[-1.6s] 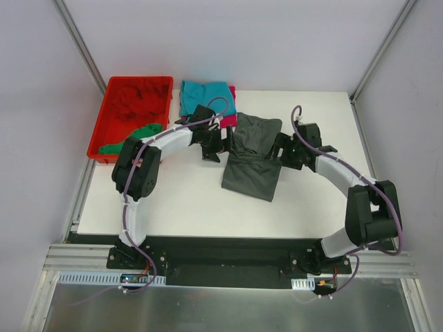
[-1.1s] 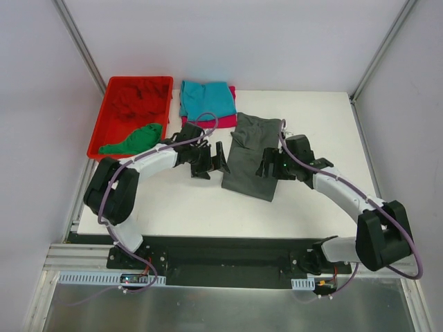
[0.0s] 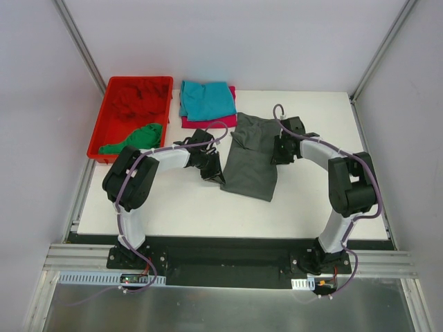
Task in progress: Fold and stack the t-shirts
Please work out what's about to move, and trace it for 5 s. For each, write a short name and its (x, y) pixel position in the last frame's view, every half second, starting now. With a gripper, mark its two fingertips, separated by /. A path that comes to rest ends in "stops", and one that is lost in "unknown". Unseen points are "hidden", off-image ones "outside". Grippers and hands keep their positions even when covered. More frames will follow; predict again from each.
robot's left gripper: (225, 182)/(226, 182) (223, 182)/(224, 182) (220, 159)/(237, 157) (228, 149)/(238, 149) (232, 149)/(237, 149) (235, 149)/(235, 149) (232, 148)/(232, 148) (229, 145)/(230, 145) (226, 149)/(234, 149) (206, 150)/(227, 149) (207, 186)/(223, 182)
robot's right gripper: (272, 162)/(274, 163) (267, 156)/(267, 156) (267, 158)/(267, 158) (267, 159)/(267, 159) (267, 159)/(267, 159) (266, 159)/(266, 159) (267, 160)/(267, 160) (268, 158)/(269, 159) (264, 157)/(273, 159) (265, 153)/(283, 149) (251, 204)/(266, 190)

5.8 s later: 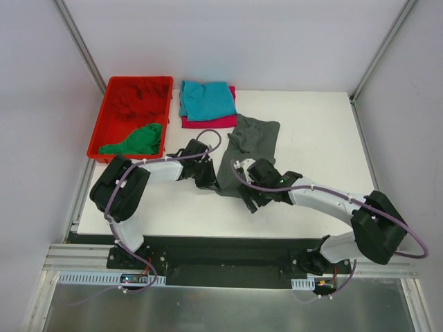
dark grey t-shirt: (248, 158) (241, 170) (237, 175) (234, 177) (227, 187) (217, 201) (223, 196) (233, 188) (235, 188) (213, 204) (198, 213)
robot's left gripper: (220, 189)/(220, 189) (205, 201)/(206, 201) (204, 202)/(204, 202) (200, 203)/(201, 203) (186, 202)/(186, 202) (178, 186)/(178, 186) (197, 169)/(198, 168) (222, 154)/(223, 153) (217, 155)/(217, 155) (175, 176)/(175, 176) (178, 176)/(178, 176)
robot's right gripper: (249, 206)/(263, 194) (240, 228)/(248, 213) (241, 222)/(245, 215) (244, 219)/(244, 219) (222, 240)/(222, 240) (210, 233)/(210, 233) (230, 213)/(230, 213) (250, 200)/(250, 200) (238, 206)/(238, 206) (190, 233)/(190, 233) (198, 228)/(198, 228)

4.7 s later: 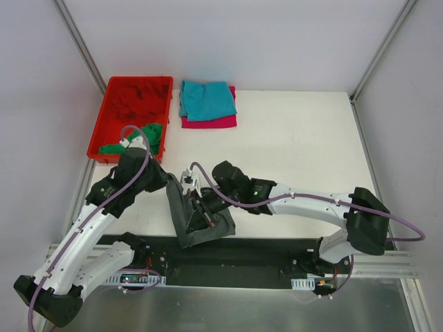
dark grey t-shirt: (198, 214) (197, 212) (205, 212) (208, 211) (209, 211) (211, 215) (211, 211) (211, 209) (211, 208) (219, 191) (222, 190)
robot's left gripper: (169, 176)/(169, 176) (192, 176)/(192, 176) (213, 178)/(213, 178) (211, 178)/(233, 176) (192, 179)/(214, 179) (193, 214)/(211, 214) (191, 208)/(210, 205) (181, 191)/(200, 182) (186, 200)/(205, 192) (198, 204)/(216, 196) (185, 186)/(205, 178)
robot's right gripper: (185, 233)/(185, 233) (208, 227)/(208, 227) (226, 225)/(226, 225) (230, 232)/(239, 227) (224, 211)/(240, 201) (209, 198)/(224, 194) (211, 190)/(224, 189) (213, 202)/(223, 190) (212, 229)/(222, 218) (230, 191)/(243, 182) (227, 197)/(239, 190)

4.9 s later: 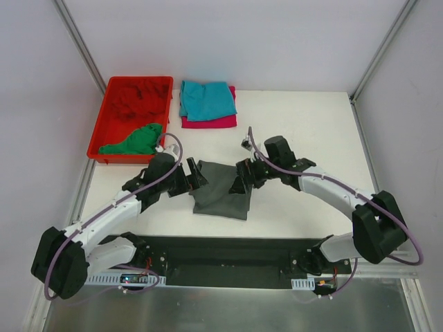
dark grey t-shirt: (222, 190) (222, 192) (222, 192) (225, 191) (227, 190) (227, 190) (227, 190) (225, 156) (219, 116) (214, 95) (212, 96)
robot's left gripper: (187, 188)/(207, 181) (191, 185)/(210, 179) (205, 188)/(213, 186) (213, 187)/(214, 187) (214, 185)/(215, 185) (215, 185)/(215, 185) (215, 185)/(215, 185) (217, 159)/(218, 159) (205, 107)/(206, 107) (199, 91)/(200, 91) (196, 95)/(197, 95)
robot's right gripper: (229, 192)/(241, 184) (223, 209)/(236, 204) (223, 208)/(235, 204) (229, 206)/(242, 201) (247, 186)/(267, 187) (242, 187)/(257, 189) (243, 193)/(244, 193) (241, 162)/(241, 162) (236, 109)/(236, 109) (231, 94)/(231, 94) (226, 93)/(226, 93)

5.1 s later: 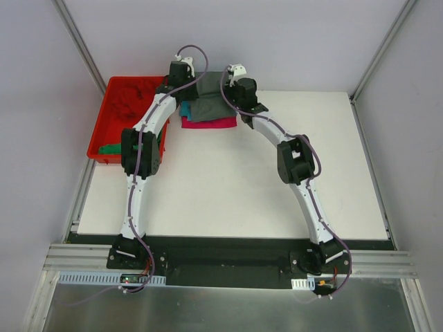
robot's left gripper: (196, 94)/(196, 94) (194, 93)/(195, 93) (179, 93)/(199, 92) (182, 84)/(204, 83) (193, 68)/(213, 66) (193, 88)/(211, 86) (190, 88)/(208, 86) (182, 85)/(200, 83) (184, 85)/(202, 83) (186, 86)/(204, 83) (170, 90)/(190, 87)
robot's right gripper: (226, 92)/(226, 92) (224, 90)/(226, 89) (226, 91)/(245, 89) (248, 88)/(271, 87) (255, 139)/(275, 136) (258, 156)/(278, 153) (258, 164)/(278, 160) (259, 164)/(279, 160) (259, 165)/(279, 162) (262, 161)/(283, 158) (271, 168)/(293, 167)

